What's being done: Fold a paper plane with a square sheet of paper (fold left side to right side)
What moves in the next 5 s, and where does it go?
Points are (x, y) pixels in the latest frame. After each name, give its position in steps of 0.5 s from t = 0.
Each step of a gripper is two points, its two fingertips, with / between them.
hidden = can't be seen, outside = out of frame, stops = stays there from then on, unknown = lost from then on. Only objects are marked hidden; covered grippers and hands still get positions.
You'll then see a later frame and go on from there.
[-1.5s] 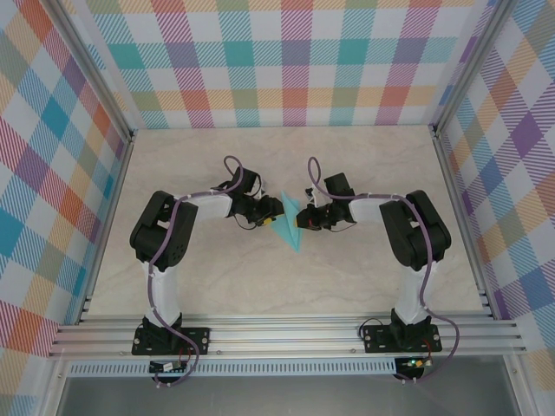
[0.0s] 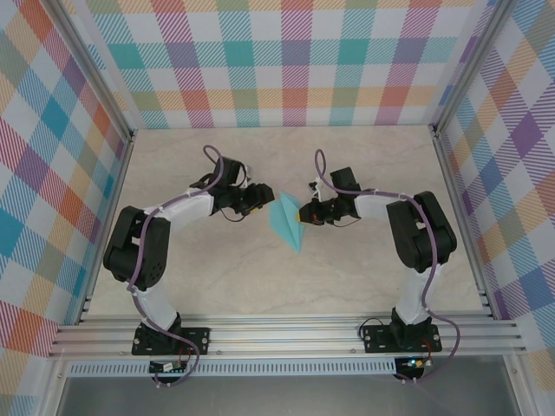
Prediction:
light blue folded paper: (287, 220) (283, 208) (280, 195) (279, 187) (283, 186) (287, 176) (290, 155) (292, 156) (292, 162) (291, 169) (295, 169)
robot's left gripper: (262, 206)/(274, 199) (258, 175)/(272, 168) (277, 178)/(286, 173) (281, 175)/(285, 172) (283, 175)/(283, 175) (283, 164)/(283, 164) (287, 145)/(287, 145) (287, 145)/(287, 145) (289, 149)/(289, 149) (286, 158)/(290, 155) (239, 169)/(259, 164)
robot's right gripper: (297, 219)/(297, 219) (297, 195)/(297, 195) (291, 191)/(291, 191) (291, 188)/(291, 188) (294, 188)/(294, 188) (307, 186)/(319, 186) (295, 194)/(301, 197) (300, 189)/(305, 190) (296, 182)/(298, 184) (298, 186)/(299, 186) (305, 185)/(305, 185)

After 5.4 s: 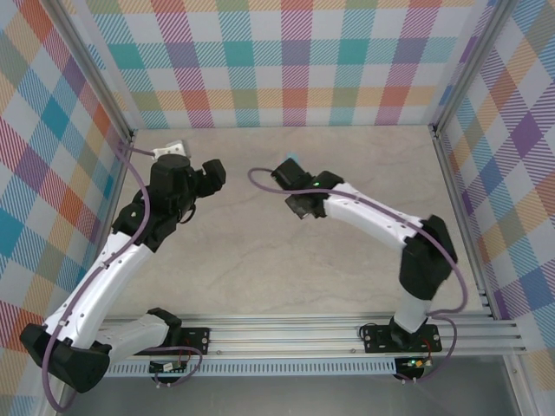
light blue folded paper: (297, 185) (297, 206) (300, 212) (300, 217) (300, 221) (299, 225) (300, 226) (301, 227) (299, 228) stops
robot's left gripper: (190, 174)/(216, 165) (173, 184)/(200, 172) (196, 189)/(221, 178) (266, 211)/(281, 200) (293, 208)/(297, 204) (293, 217)/(293, 217) (296, 213)/(296, 213) (294, 216)/(297, 213) (263, 203)/(277, 201) (285, 238)/(302, 243) (291, 238)/(308, 246)
robot's right gripper: (309, 196)/(309, 195) (305, 214)/(306, 212) (289, 242)/(306, 226) (321, 217)/(346, 221) (320, 211)/(338, 218) (318, 210)/(328, 217) (308, 209)/(313, 215) (308, 214)/(308, 214) (310, 219)/(310, 219) (305, 219)/(305, 219) (304, 219)/(304, 219)

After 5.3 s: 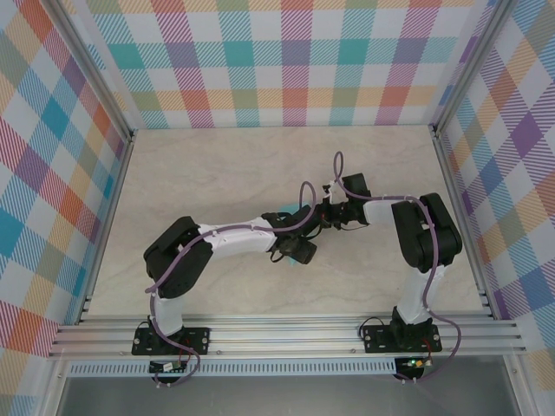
light blue folded paper: (296, 231) (297, 231) (294, 229) (291, 227) (288, 225) (280, 220) (277, 218) (277, 218) (276, 218) (274, 216) (272, 214)
robot's left gripper: (291, 244)/(307, 253) (289, 243)/(301, 251) (294, 247)/(301, 252) (296, 247)/(299, 249) (286, 243)/(289, 244) (284, 236)/(284, 236) (284, 233)/(284, 233) (283, 233)/(283, 233) (282, 233)/(285, 233) (279, 229)/(289, 226) (264, 218)/(272, 215)
robot's right gripper: (304, 220)/(304, 220) (305, 222)/(305, 222) (305, 222)/(306, 223) (309, 216)/(314, 220) (324, 211)/(331, 216) (314, 224)/(321, 229) (291, 218)/(297, 222) (286, 216)/(292, 220) stops

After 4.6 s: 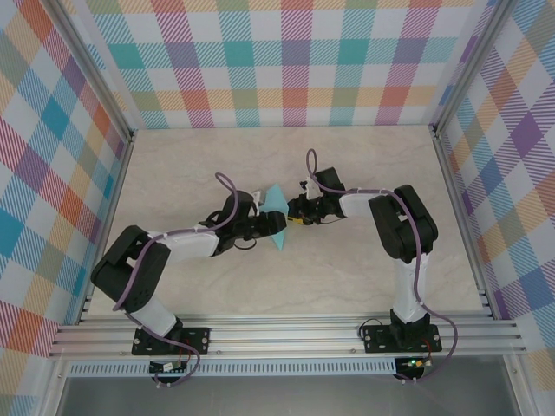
robot's left gripper: (274, 224)/(285, 221) (265, 221)/(272, 218) (271, 224)/(275, 223) (274, 223)/(277, 222) (274, 223)/(276, 222) (275, 222)/(276, 222) (271, 222)/(275, 221) (258, 214)/(265, 211) (268, 204)/(271, 202) stops
robot's right gripper: (282, 216)/(287, 219) (282, 216)/(287, 219) (283, 218)/(289, 221) (286, 219)/(292, 222) (282, 208)/(288, 211) (279, 214)/(286, 218) (279, 215)/(286, 218) (285, 217)/(292, 221) (295, 215)/(304, 219) (295, 211)/(305, 217) (285, 214)/(288, 216)

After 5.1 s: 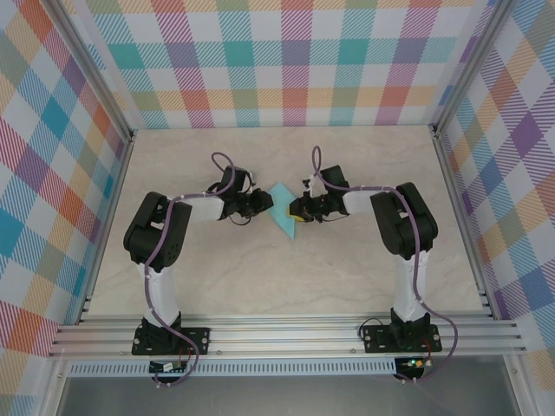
light blue folded paper: (282, 209) (302, 211) (307, 218) stops
robot's left gripper: (269, 205)/(272, 204) (281, 200)/(285, 197) (298, 224)/(302, 222) (304, 230)/(307, 228) stops
robot's right gripper: (287, 214)/(288, 215) (307, 220)/(307, 220) (310, 225)/(311, 226) (309, 226)/(313, 228) (308, 226)/(313, 229) (306, 236)/(310, 238) (307, 241)/(311, 243) (307, 246)/(309, 247) (307, 246)/(308, 246) (307, 225)/(313, 228) (309, 218)/(315, 221)

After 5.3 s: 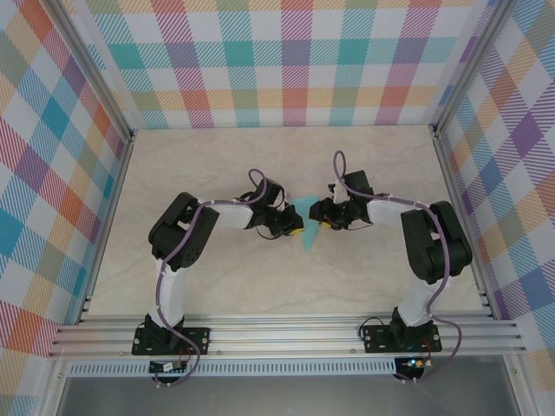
robot's right gripper: (309, 217)/(317, 221) (330, 219)/(333, 221) (320, 224)/(322, 226) (314, 222)/(317, 224) (309, 223)/(313, 226) (307, 218)/(313, 223) (305, 217)/(311, 222) (305, 218)/(311, 223) (305, 218)/(310, 223) (303, 223)/(309, 227) (303, 225)/(308, 229)

